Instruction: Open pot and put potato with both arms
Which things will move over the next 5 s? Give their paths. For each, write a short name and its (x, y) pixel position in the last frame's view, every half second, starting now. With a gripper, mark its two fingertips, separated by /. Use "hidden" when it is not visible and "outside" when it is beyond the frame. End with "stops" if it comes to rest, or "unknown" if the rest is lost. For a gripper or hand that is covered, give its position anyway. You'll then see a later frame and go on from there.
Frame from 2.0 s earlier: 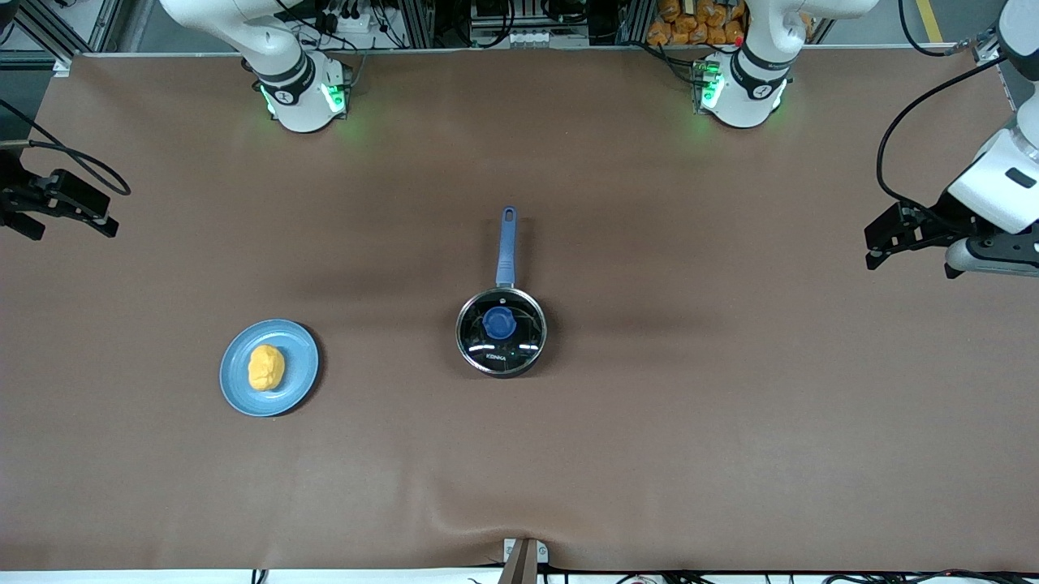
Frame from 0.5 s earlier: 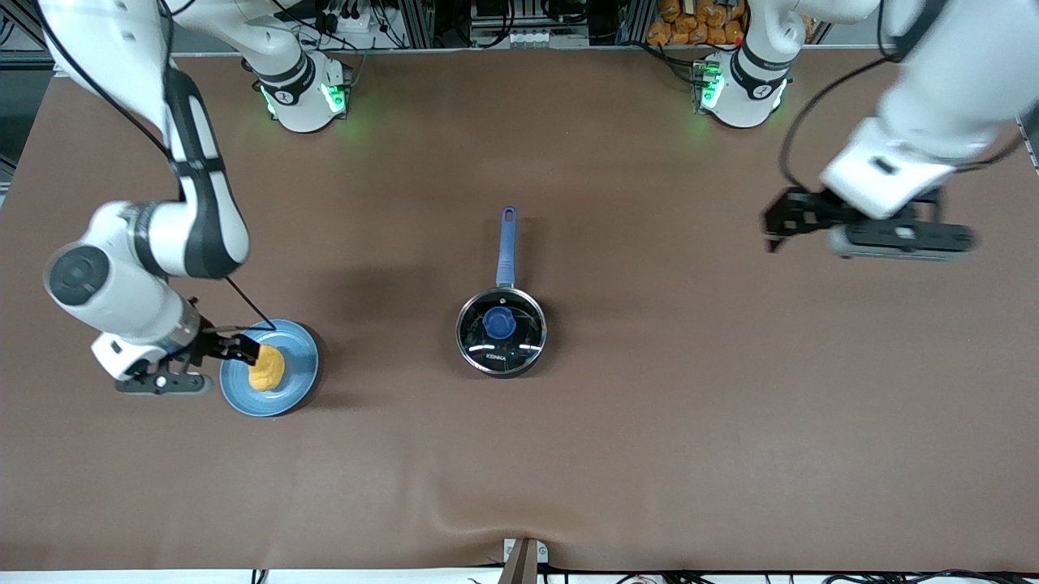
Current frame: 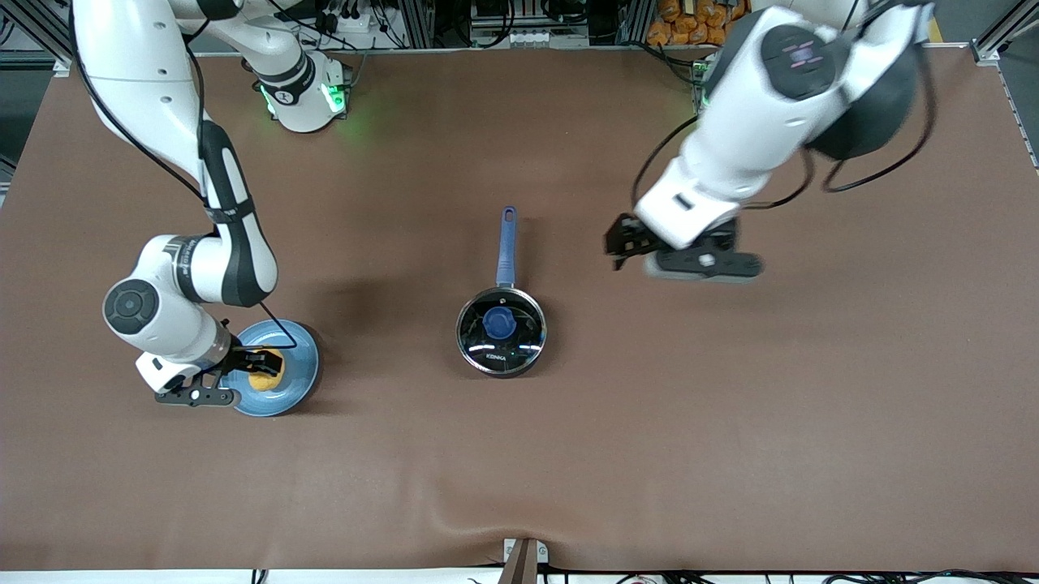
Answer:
yellow potato: (266, 368) (266, 368) (266, 368) (268, 374) (278, 369) (307, 359) (333, 352) (357, 346) (392, 337) (465, 327) (490, 331)
glass lid with blue knob: (502, 331) (502, 331) (502, 331) (502, 331) (502, 331) (502, 331) (503, 328) (504, 324) (546, 318) (638, 316) (722, 311)
robot's left gripper: (617, 266)/(676, 270) (524, 299)/(579, 304) (488, 311)/(538, 310) (473, 326)/(521, 323) (472, 333)/(519, 330) (472, 331)/(519, 328) (483, 332)/(510, 332) (488, 328)/(508, 327) (526, 321)/(550, 322) (625, 325)/(649, 327) (727, 324)/(749, 326)
robot's right gripper: (226, 370)/(272, 372) (239, 374)/(283, 376) (253, 377)/(277, 377) (252, 384)/(277, 384) (263, 378)/(288, 378) (294, 369)/(319, 370) (323, 362)/(348, 364) (346, 354)/(372, 357) (371, 349)/(396, 351) (455, 336)/(480, 337) (482, 345)/(507, 344)

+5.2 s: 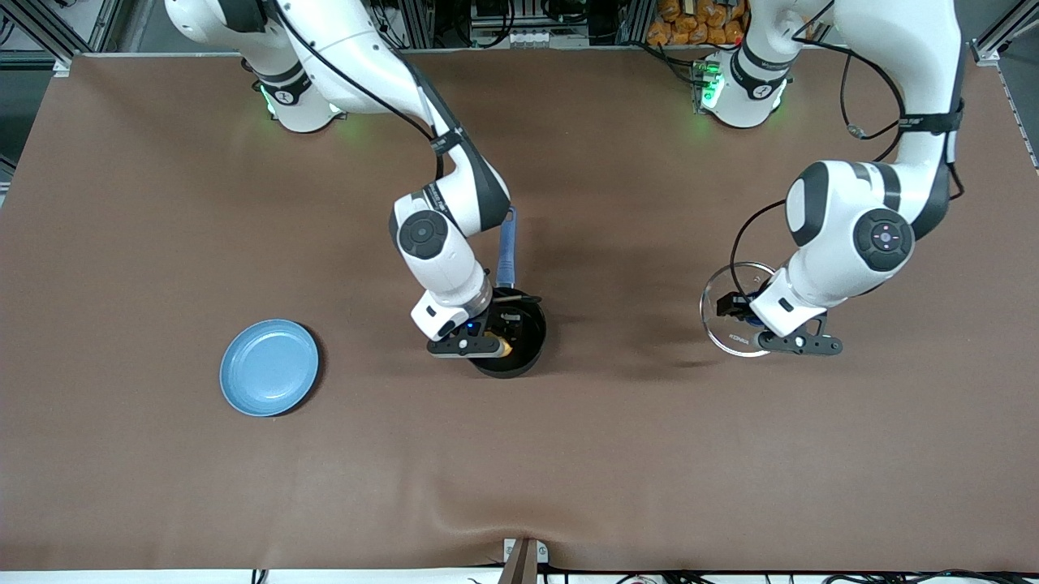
glass lid with blue knob: (748, 310) (740, 318) (733, 325) stops
robot's left gripper: (735, 319)/(756, 321) (725, 324)/(745, 326) (724, 331)/(744, 332) (713, 333)/(757, 336) (729, 320)/(779, 325) (798, 281)/(862, 289) (827, 274)/(894, 286) (823, 270)/(890, 271) (843, 249)/(911, 248) stops
robot's right gripper: (486, 344)/(510, 343) (495, 346)/(518, 344) (489, 346)/(520, 345) (465, 349)/(509, 349) (409, 343)/(458, 346) (277, 344)/(332, 349) (131, 319)/(193, 314) (94, 287)/(157, 283) (91, 266)/(159, 262) (76, 265)/(145, 263) (68, 285)/(135, 281)

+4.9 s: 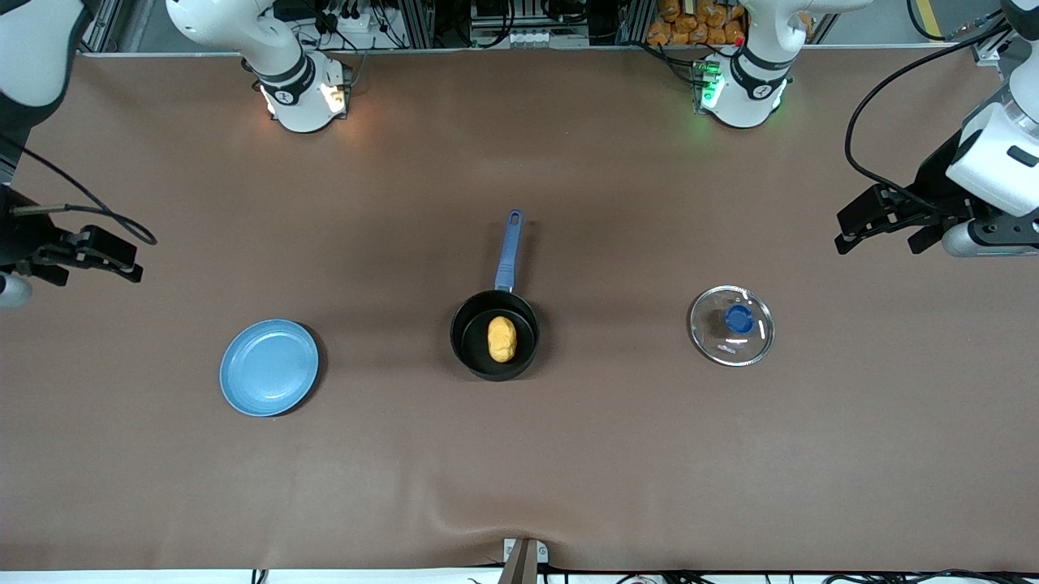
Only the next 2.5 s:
robot's right gripper: (70, 279)/(138, 275) (59, 297)/(123, 292) (52, 289)/(118, 287) (17, 250)/(86, 248) (37, 241)/(103, 239) (43, 240)/(108, 239)

